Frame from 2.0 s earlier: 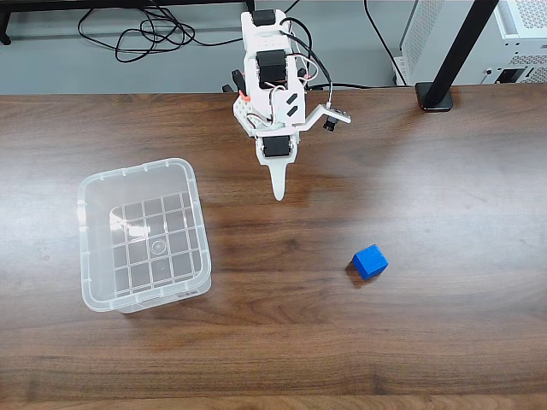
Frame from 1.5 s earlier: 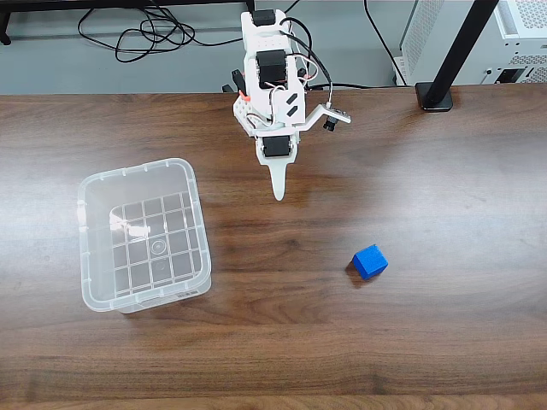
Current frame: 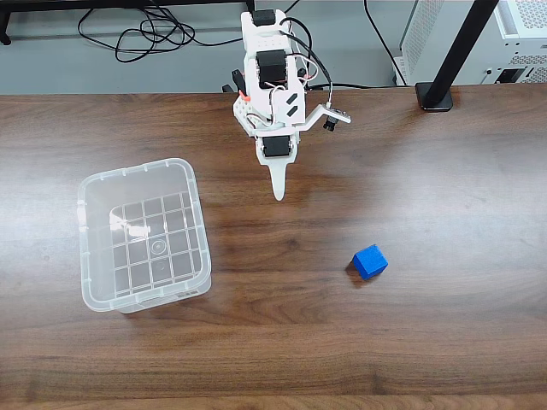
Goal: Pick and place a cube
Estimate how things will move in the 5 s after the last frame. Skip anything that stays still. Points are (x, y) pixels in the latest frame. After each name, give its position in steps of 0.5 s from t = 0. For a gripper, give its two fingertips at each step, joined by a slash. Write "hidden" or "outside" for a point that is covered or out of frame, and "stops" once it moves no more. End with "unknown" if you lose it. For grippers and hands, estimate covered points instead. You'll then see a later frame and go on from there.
blue cube: (370, 262) (370, 262) (370, 262) (370, 262) (370, 262) (370, 262) (370, 262) (367, 263) (358, 264) (271, 254) (173, 243)
white robot gripper: (279, 199)/(279, 196) (280, 202)/(279, 197) (281, 206)/(280, 199) (291, 209)/(284, 201) (328, 198)/(304, 190) (345, 236)/(321, 213) (371, 265)/(346, 234) (383, 280)/(361, 248) (368, 280)/(354, 251) (272, 272)/(271, 243) (167, 260)/(176, 233)

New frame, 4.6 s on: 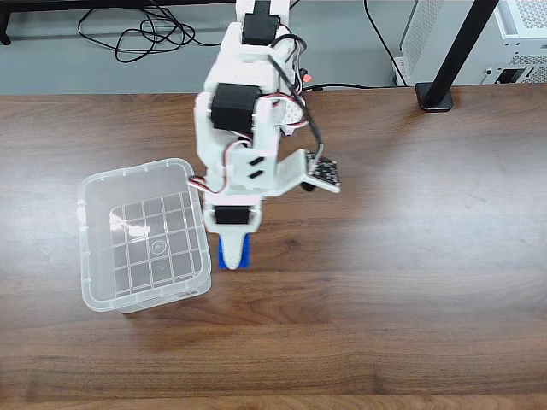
blue cube: (233, 250) (151, 241) (158, 261) stops
white robot gripper: (232, 268)/(235, 238) (143, 257)/(155, 231) (145, 269)/(159, 234) (189, 235)/(194, 209) (271, 218)/(267, 199) (278, 214)/(275, 200) (285, 210)/(283, 201) (284, 208)/(283, 201) stops

